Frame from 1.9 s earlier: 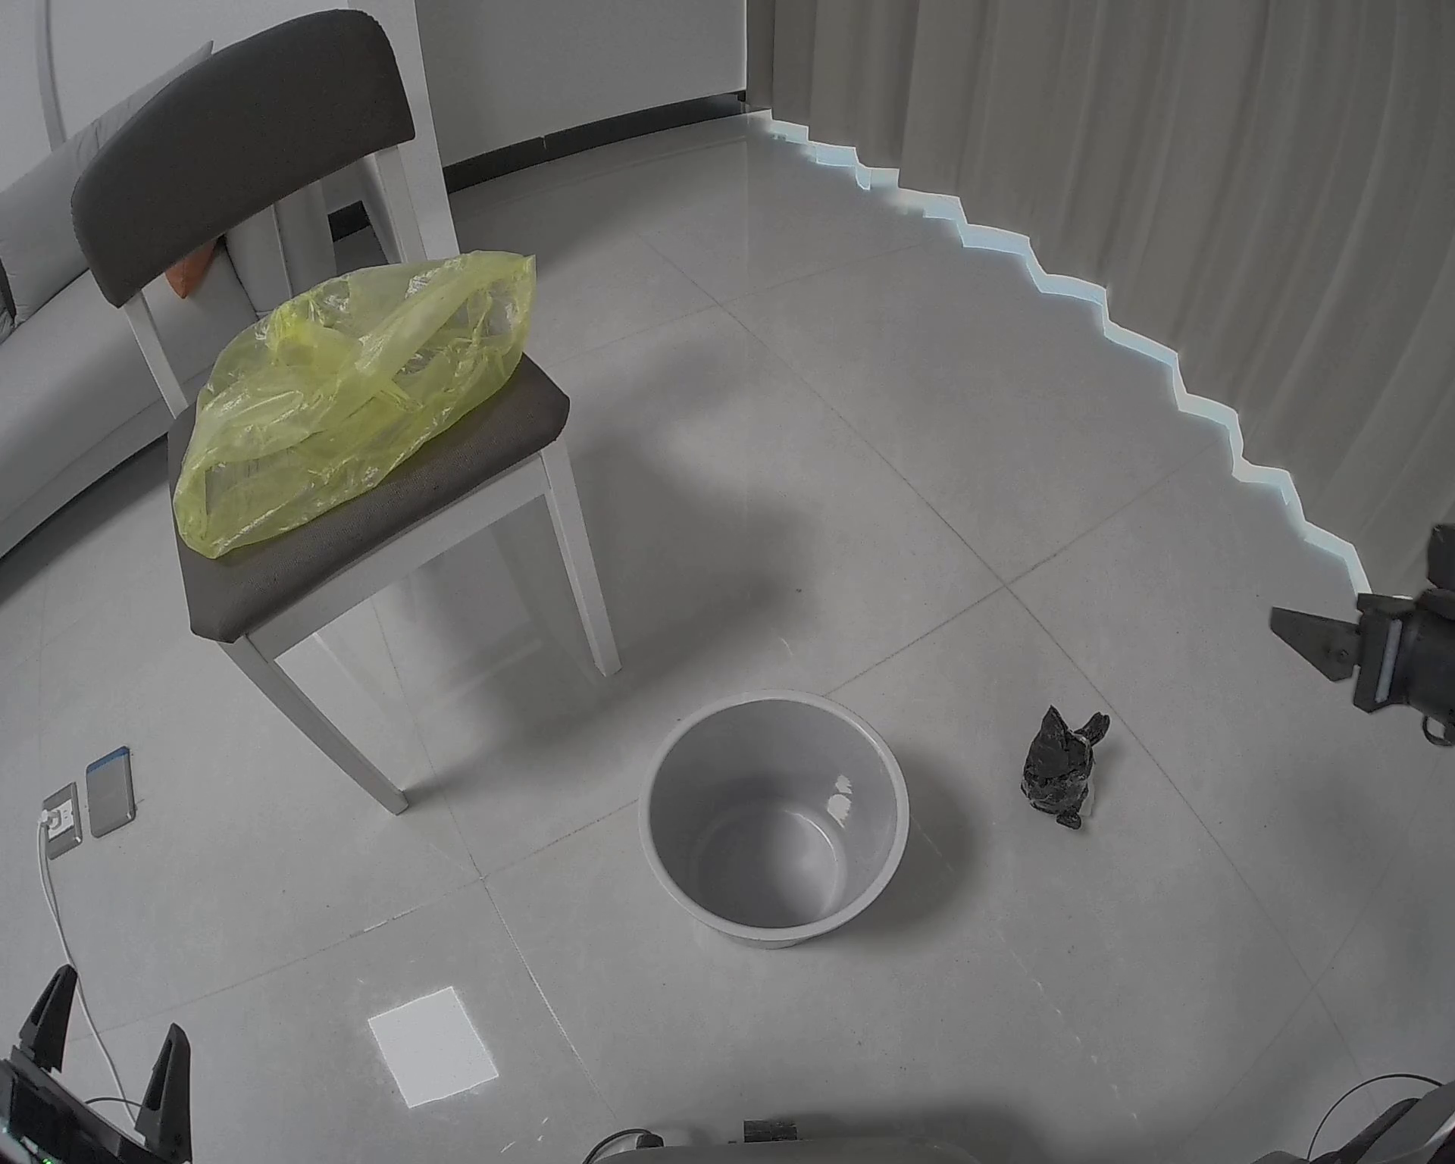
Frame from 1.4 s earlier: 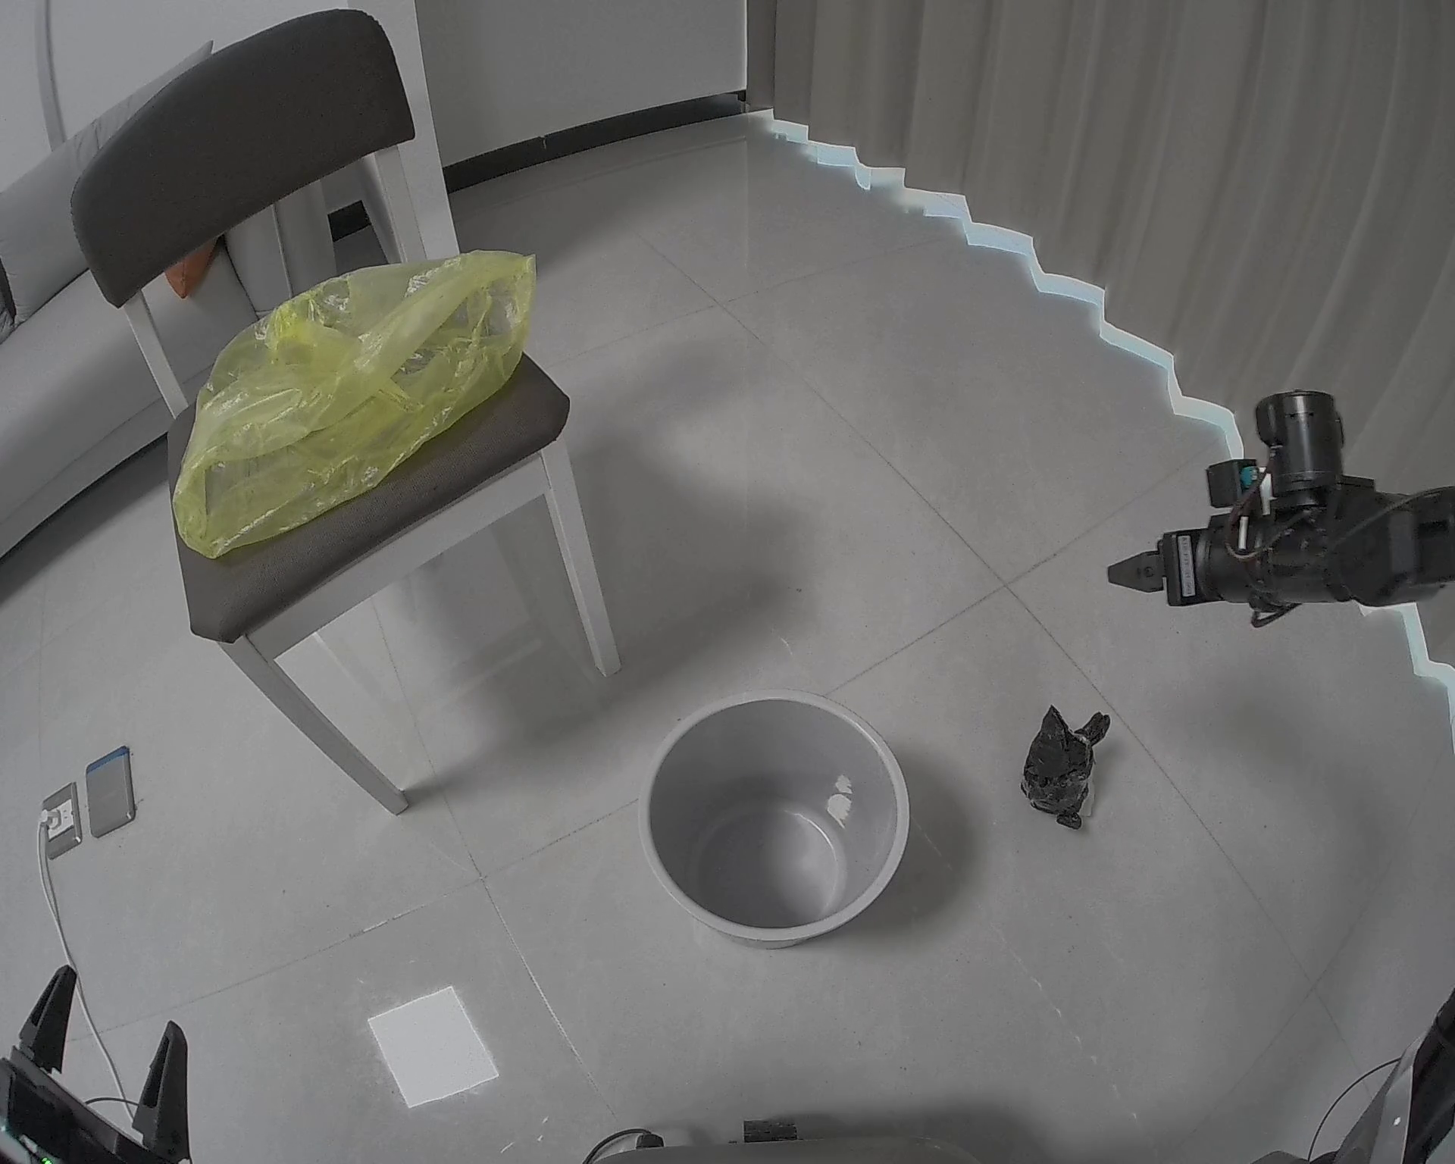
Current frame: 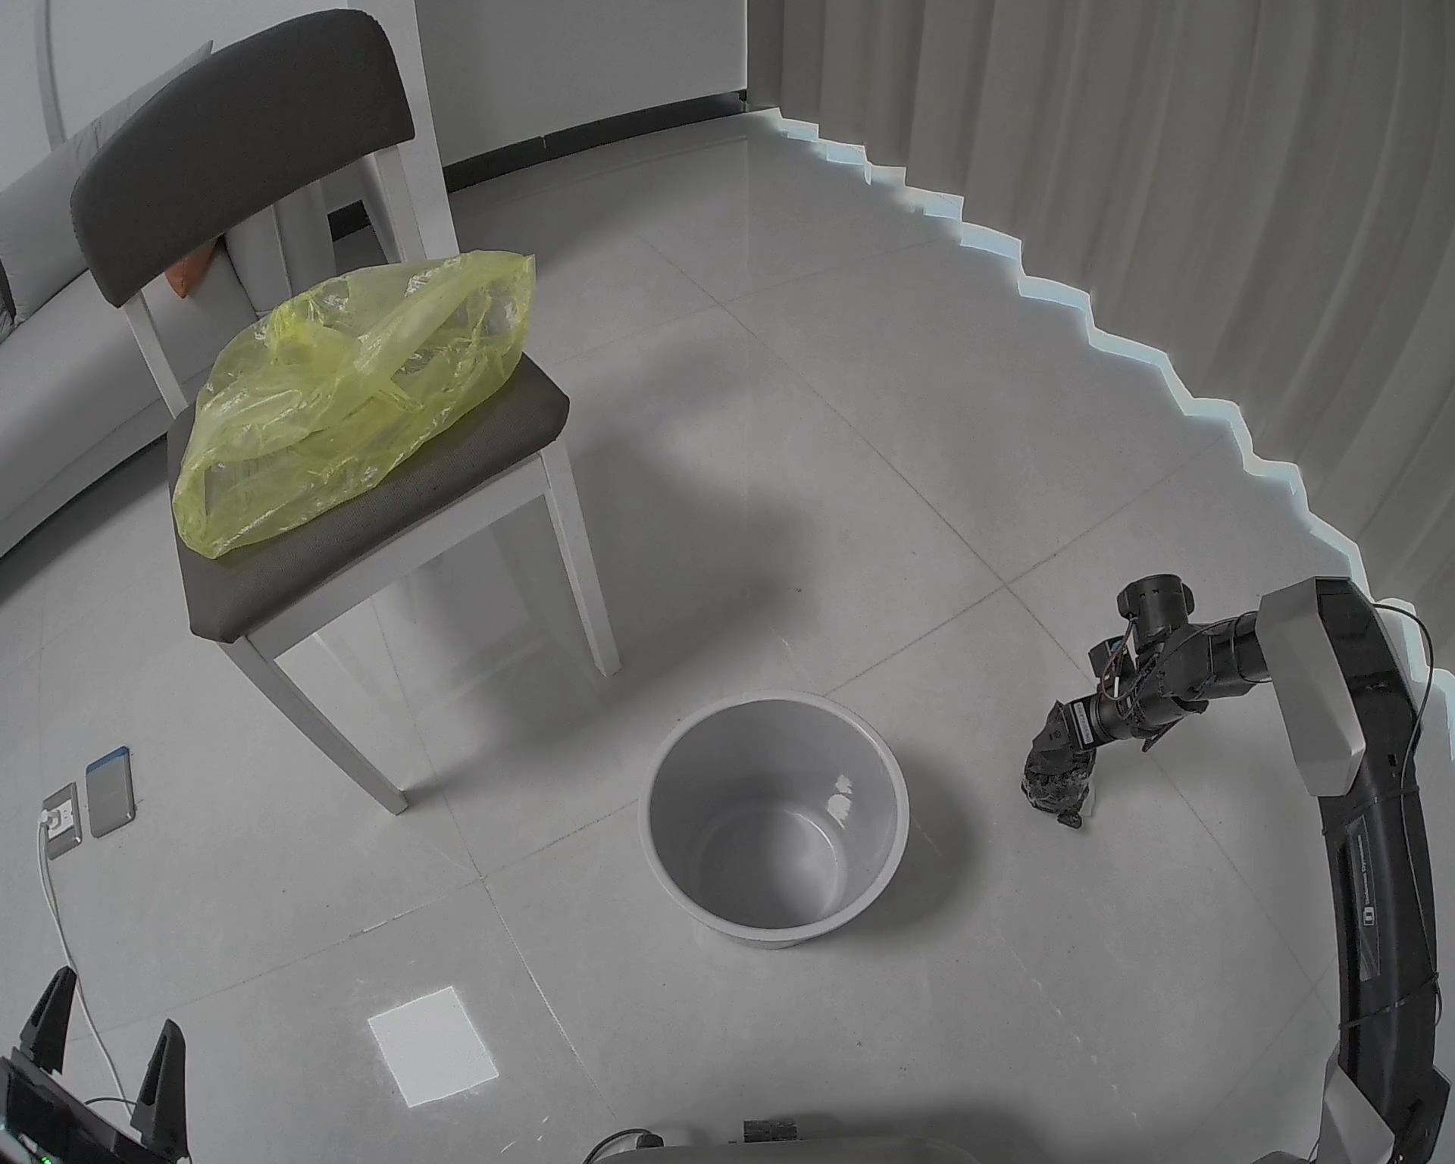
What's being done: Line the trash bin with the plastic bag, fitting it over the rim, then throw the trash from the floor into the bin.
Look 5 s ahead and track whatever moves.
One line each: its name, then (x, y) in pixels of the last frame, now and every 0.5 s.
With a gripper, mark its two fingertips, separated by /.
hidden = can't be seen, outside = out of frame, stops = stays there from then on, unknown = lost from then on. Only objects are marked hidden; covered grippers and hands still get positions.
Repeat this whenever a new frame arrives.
crumpled black and white trash: (1062, 768) (1059, 775) (1046, 775) (1055, 730) (1059, 735) (1083, 740) (1091, 727) (1064, 807) (1043, 871) stops
robot's left gripper: (81, 977)/(184, 1033) (81, 978)/(184, 1033) (81, 977)/(184, 1033) (80, 977)/(184, 1033) (80, 977)/(184, 1033) (81, 977)/(184, 1033) (81, 977)/(184, 1033) (80, 977)/(184, 1032) (80, 977)/(184, 1032) (76, 974)/(179, 1028) outside/(30, 873)
robot's right gripper: (1042, 745)/(1109, 725) (1057, 762)/(1088, 750) (1074, 744)/(1078, 742) (1092, 697)/(1096, 696) (1092, 707)/(1096, 705) (1060, 733)/(1124, 704) (1059, 719)/(1125, 687) (1062, 728)/(1127, 684) (1062, 733)/(1129, 685) (1110, 698)/(1188, 655) (1190, 710)/(1271, 667)

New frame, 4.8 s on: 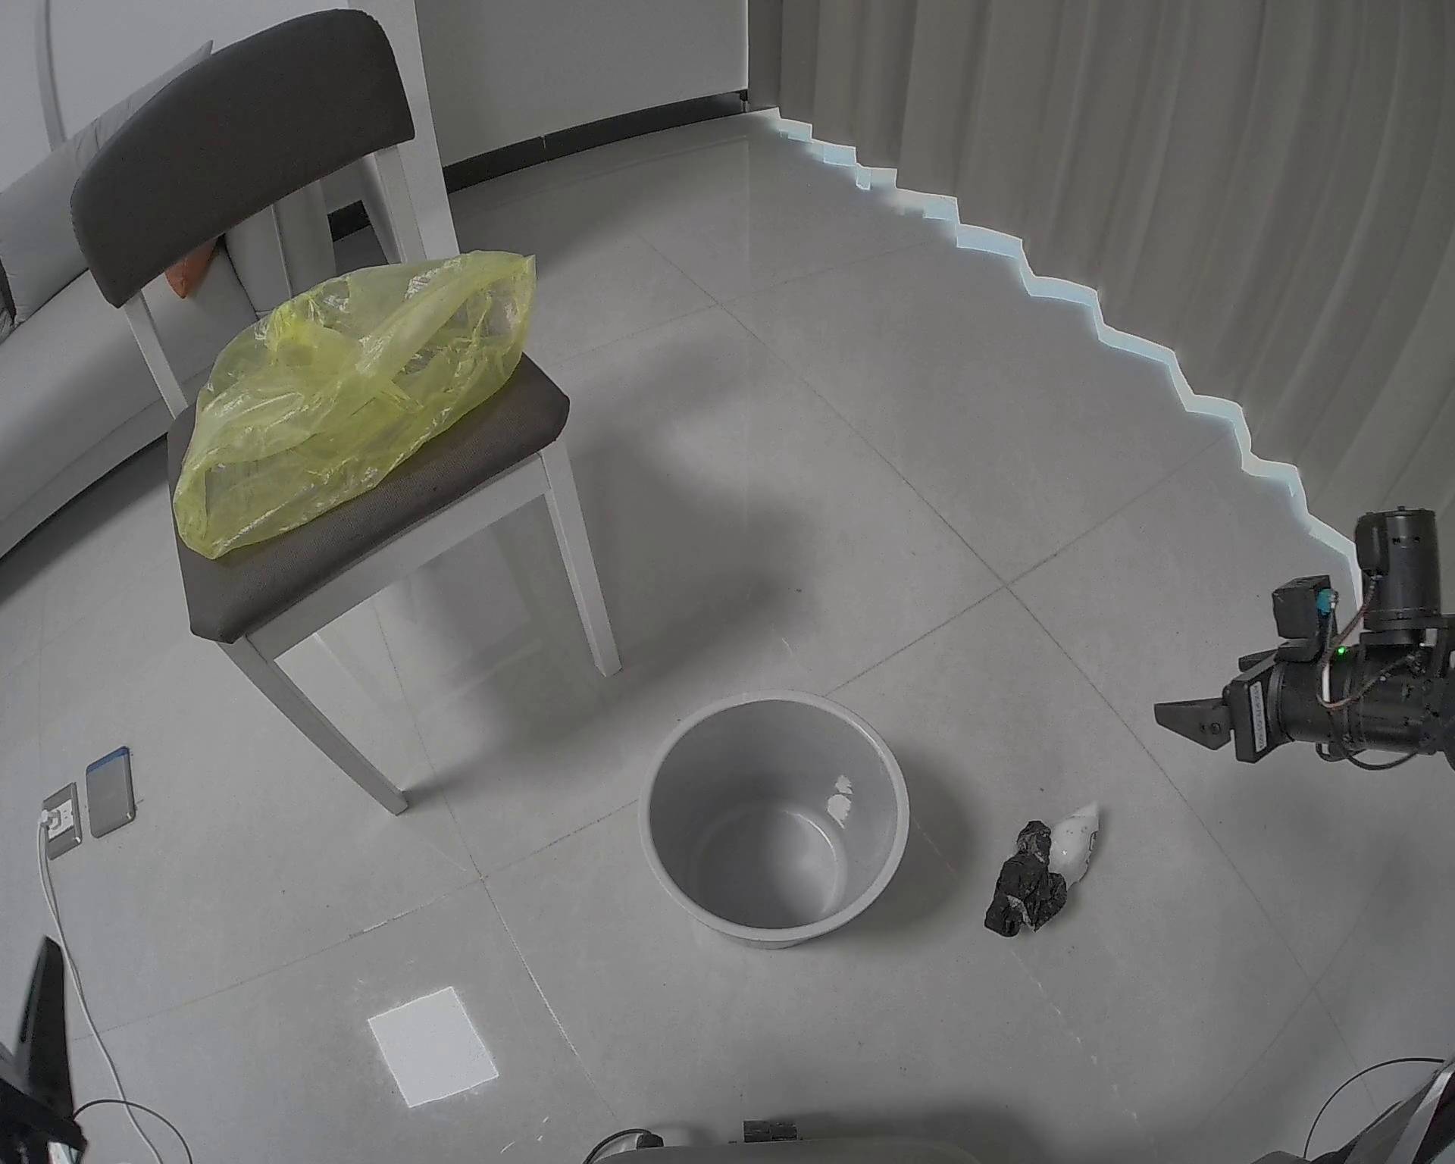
yellow plastic bag: (352, 391) (352, 391) (352, 391) (352, 391) (352, 391) (347, 383) (340, 372) (333, 361) (420, 367) (530, 378) (589, 380)
robot's left gripper: (3, 908)/(72, 954) (3, 739)/(97, 756) (98, 599)/(198, 589) (123, 550)/(213, 535) (143, 516)/(231, 501) (175, 509)/(187, 507) (208, 424)/(212, 423) (198, 231)/(203, 231) (177, 201)/(179, 204) (226, 151)/(228, 154) (285, 76)/(289, 77)
robot's right gripper: (1160, 711)/(1241, 669) (1225, 707)/(1305, 666) (1249, 686)/(1323, 655) (1267, 670)/(1338, 641) (1270, 667)/(1340, 638) (1270, 667)/(1340, 639) (1270, 653)/(1338, 623) (1291, 566)/(1352, 536) (1248, 476)/(1307, 454) (1117, 409)/(1185, 416) (930, 479)/(1023, 473)

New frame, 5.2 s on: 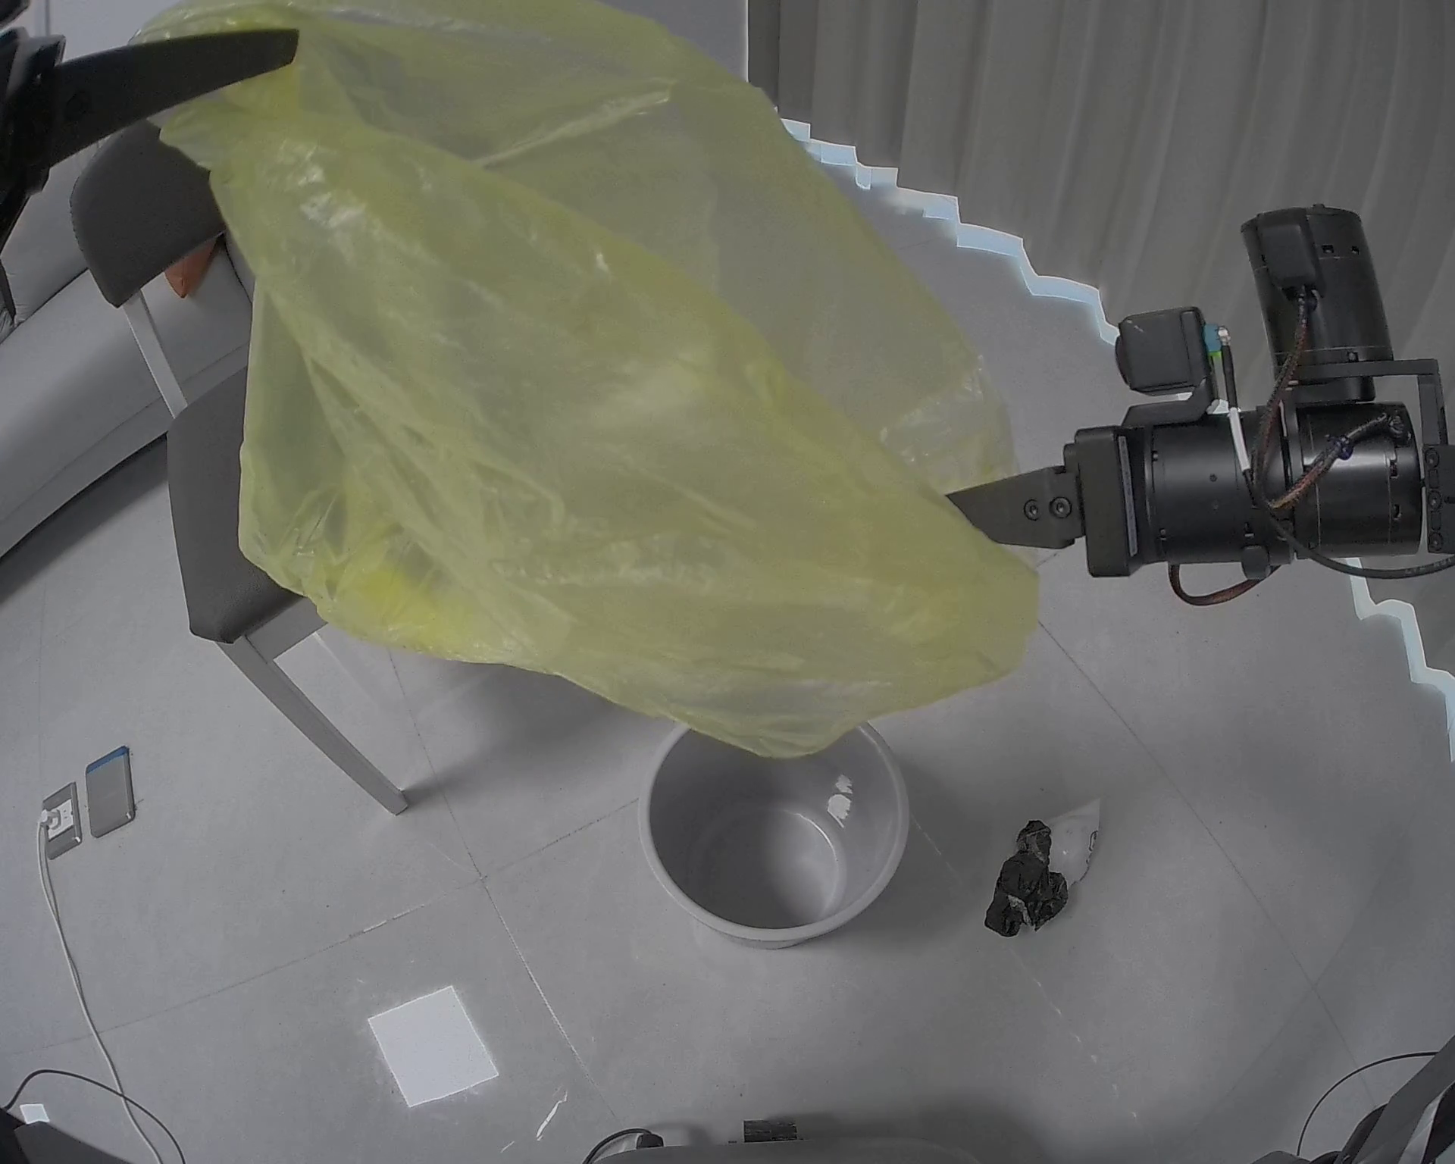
yellow plastic bag: (607, 380) (634, 414) (743, 593) (778, 664) (814, 725) (807, 782) (793, 860) (771, 843) stops
robot's left gripper: (293, 53)/(297, 54) (343, 81)/(348, 81) (482, 429)/(492, 429) (552, 546)/(560, 545) (631, 683)/(638, 682) (658, 777)/(663, 776) (615, 875)/(620, 874) (594, 849)/(599, 849) (596, 859)/(600, 858) (571, 879)/(645, 872) (552, 877)/(641, 870)
robot's right gripper: (912, 518)/(994, 506) (954, 565)/(959, 564) (985, 635)/(990, 634) (987, 665)/(992, 664) (960, 697)/(965, 696) (935, 753)/(940, 752) (930, 834)/(934, 832) (903, 792)/(907, 791) (890, 819)/(966, 792) (825, 763)/(914, 711) (779, 770)/(854, 712)

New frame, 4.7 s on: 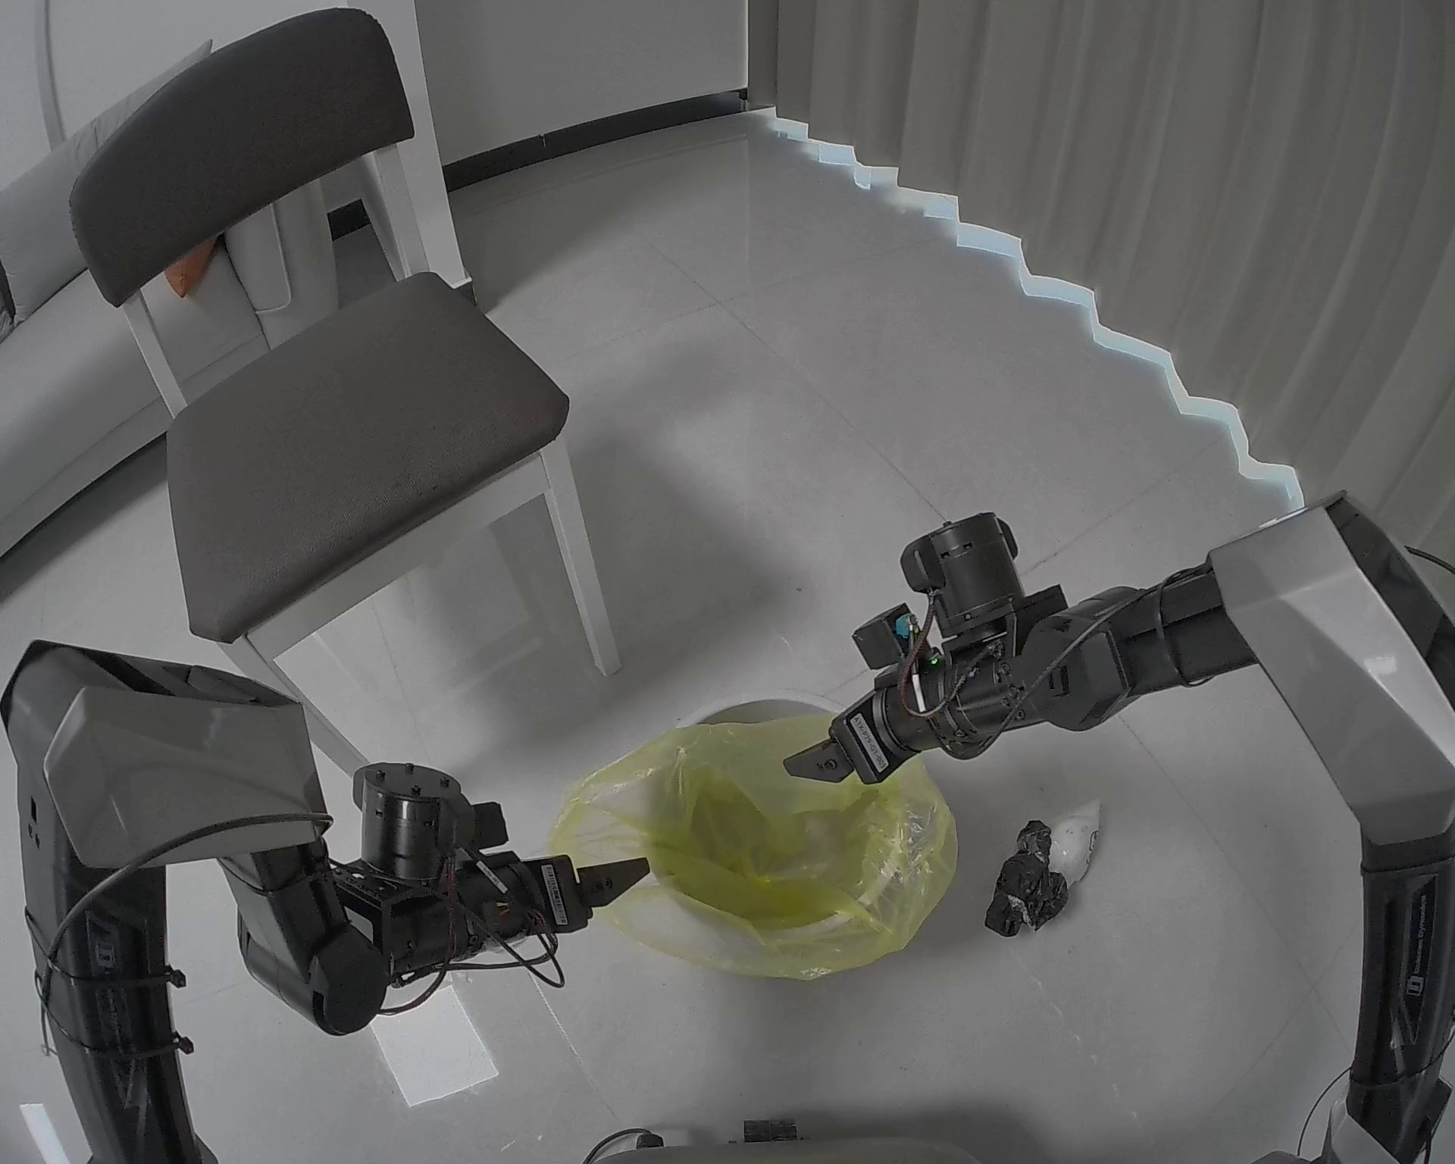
yellow plastic bag: (762, 843) (762, 842) (762, 841) (762, 841) (762, 841) (762, 838) (765, 804) (779, 789) (786, 787) (779, 794) (774, 799)
robot's left gripper: (559, 882)/(647, 875) (544, 872)/(634, 866) (529, 869)/(617, 862) (517, 864)/(604, 859) (503, 874)/(591, 869) (501, 868)/(590, 863) (498, 867)/(588, 863) (493, 863)/(582, 859) (494, 864)/(582, 859) (491, 870)/(580, 865) (468, 888)/(555, 883)
robot's right gripper: (792, 765)/(873, 706) (771, 779)/(844, 719) (800, 730)/(803, 727) (782, 718)/(819, 687) (712, 765)/(781, 695) (725, 763)/(737, 750) (749, 660)/(753, 656) (754, 632)/(758, 628) (787, 603)/(790, 599) (814, 636)/(817, 632) (781, 700)/(829, 638)

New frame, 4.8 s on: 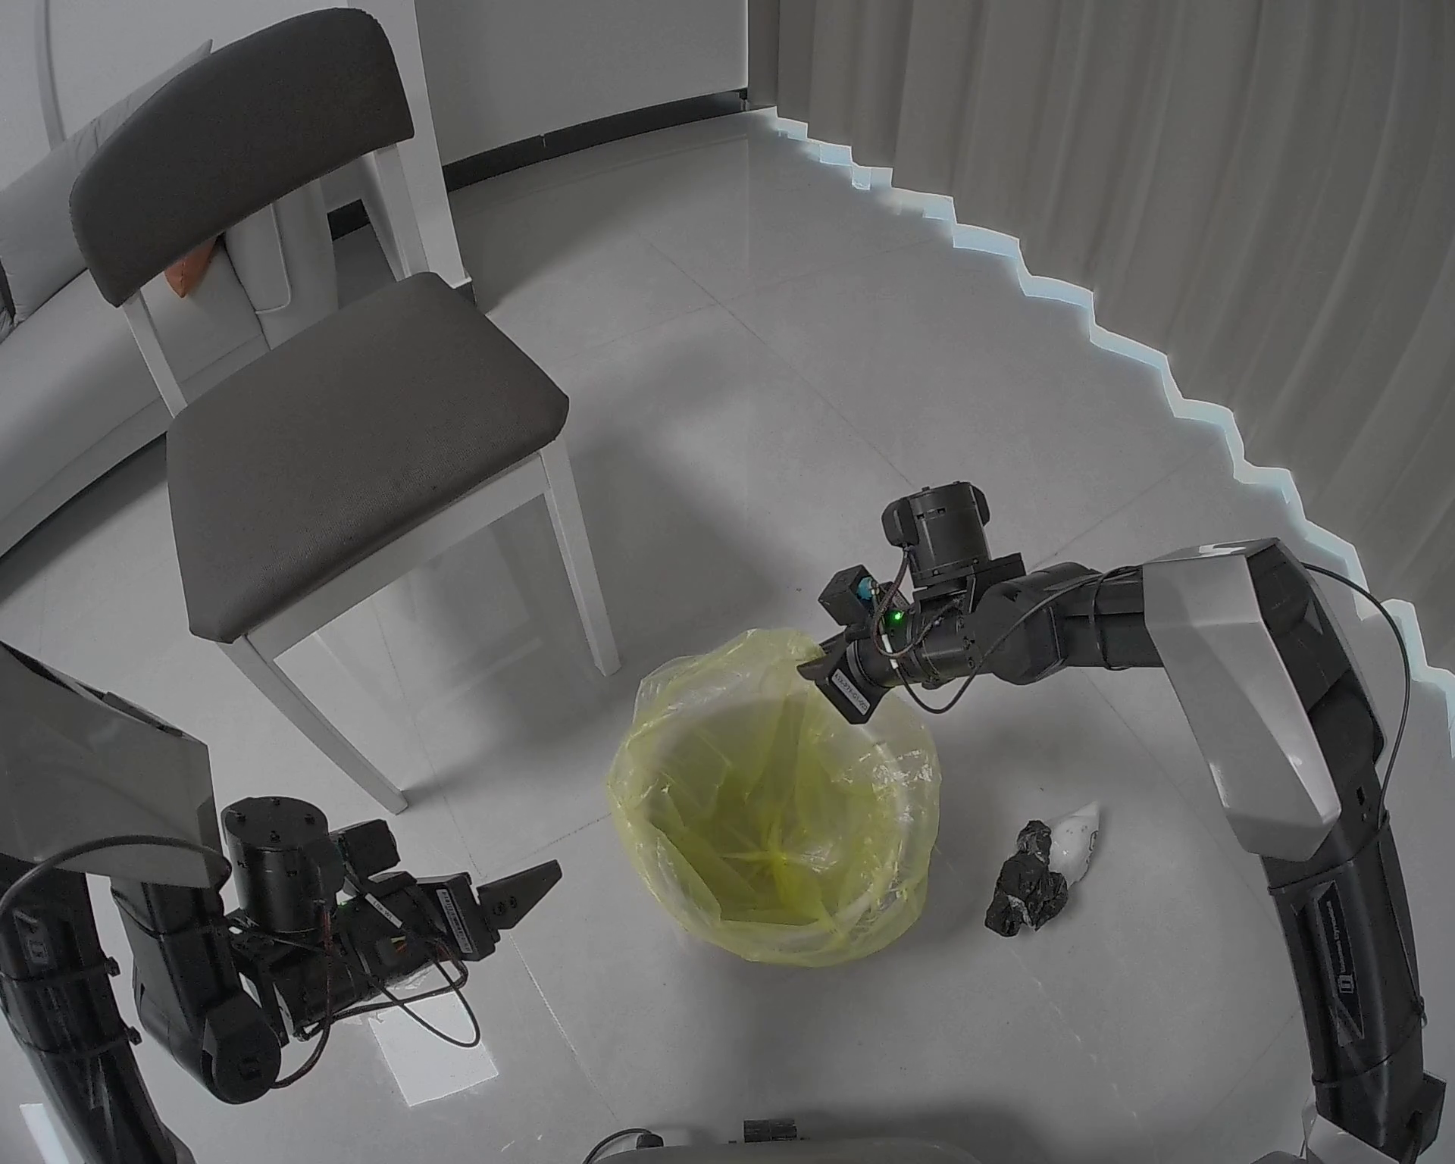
yellow plastic bag: (775, 798) (772, 801) (770, 804) (769, 805) (773, 805) (785, 808) (788, 810) (791, 812) (790, 832) (789, 853) (780, 849)
gray trash bin: (775, 818) (775, 818) (775, 818) (775, 818) (777, 818) (785, 814) (791, 815) (796, 816) (795, 839) (793, 862) (782, 859)
robot's left gripper: (472, 886)/(559, 881) (479, 865)/(567, 860) (526, 814)/(614, 812) (559, 794)/(646, 794) (555, 812)/(643, 815) (570, 812)/(658, 821) (571, 815)/(659, 825) (572, 815)/(660, 825) (573, 824)/(661, 837) (579, 814)/(667, 828) (544, 796)/(630, 805)
robot's right gripper: (803, 671)/(811, 660) (777, 683)/(842, 612) (842, 654)/(915, 589) (902, 737)/(978, 675) (910, 781)/(982, 724) (897, 806)/(966, 751) (889, 778)/(960, 722) (926, 749)/(998, 697) (912, 784)/(982, 731) (900, 796)/(968, 744) (927, 776)/(995, 726)

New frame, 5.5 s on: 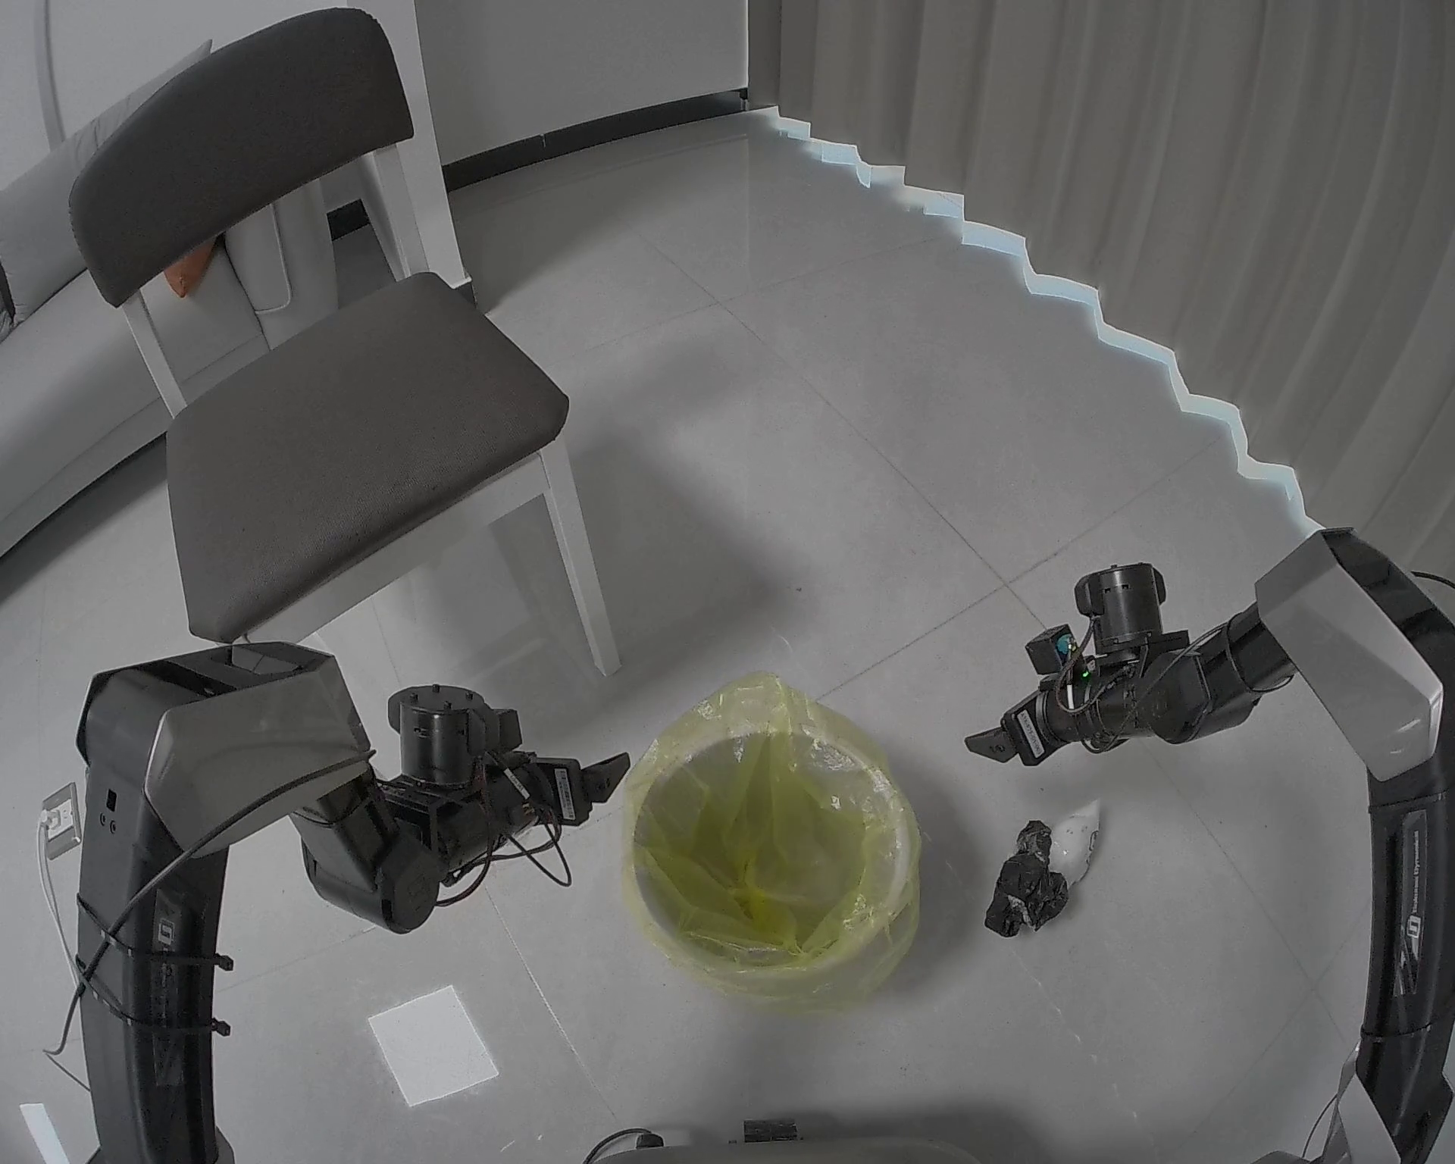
crumpled black and white trash: (1041, 871) (1041, 871) (1041, 871) (1041, 869) (1039, 859) (1037, 851) (1036, 859) (1032, 876) (1023, 866) (1024, 851) (1025, 836)
robot's left gripper: (539, 764)/(628, 769) (622, 708)/(711, 712) (629, 705)/(716, 711) (608, 685)/(697, 685) (561, 653)/(652, 651) (536, 652)/(630, 651) (533, 665)/(628, 666) (537, 671)/(632, 673) stops
robot's right gripper: (970, 742)/(1040, 695) (1011, 754)/(1082, 707) (1034, 766)/(1103, 717) (1054, 827)/(1118, 775) (1053, 818)/(1114, 768) (1049, 768)/(1107, 723) (1050, 811)/(1108, 773) (1043, 895)/(1099, 860) (1033, 854)/(1088, 820) (1023, 853)/(1078, 819) (1036, 849)/(1048, 841)

